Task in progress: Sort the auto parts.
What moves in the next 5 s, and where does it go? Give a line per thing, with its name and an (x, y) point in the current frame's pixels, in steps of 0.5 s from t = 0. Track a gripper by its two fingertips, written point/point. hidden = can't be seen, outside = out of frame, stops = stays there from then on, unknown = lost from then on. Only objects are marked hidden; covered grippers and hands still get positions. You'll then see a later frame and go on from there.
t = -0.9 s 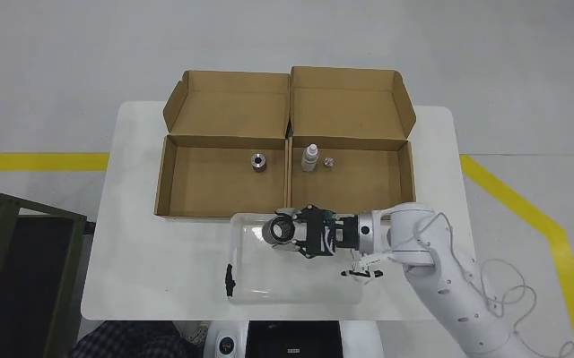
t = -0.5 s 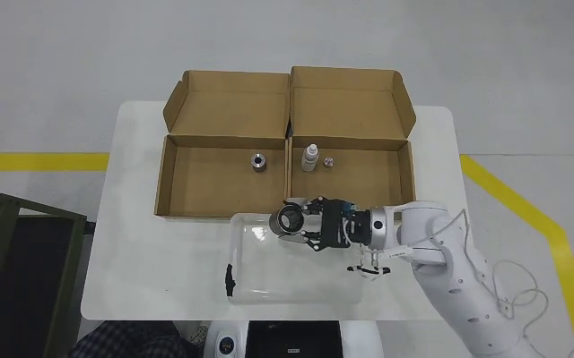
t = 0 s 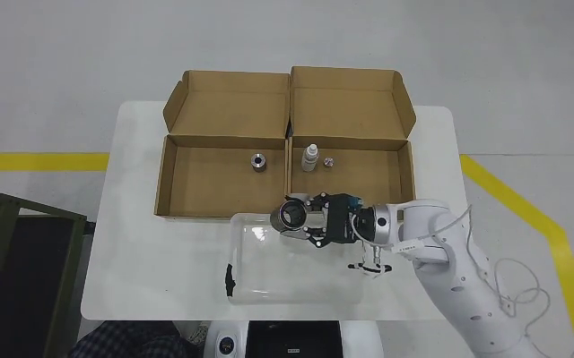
dark metal cylindrical sleeve: (289, 217) (283, 205) (275, 193) (261, 183) stops
robot's right gripper: (281, 230)/(286, 199) (276, 226)/(282, 195) (265, 204)/(273, 178) (250, 193)/(260, 170) (248, 191)/(258, 170) (249, 189)/(259, 170) (250, 191)/(260, 171) (246, 195)/(261, 164) (245, 189)/(267, 148) (284, 183)/(316, 137) (338, 186)/(385, 142)

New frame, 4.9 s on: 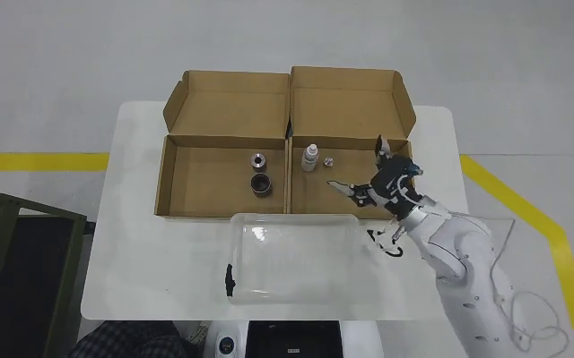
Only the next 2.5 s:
robot's right gripper: (328, 184)/(373, 138) (377, 195)/(431, 160) (407, 210)/(465, 181) (415, 211)/(475, 185) stops

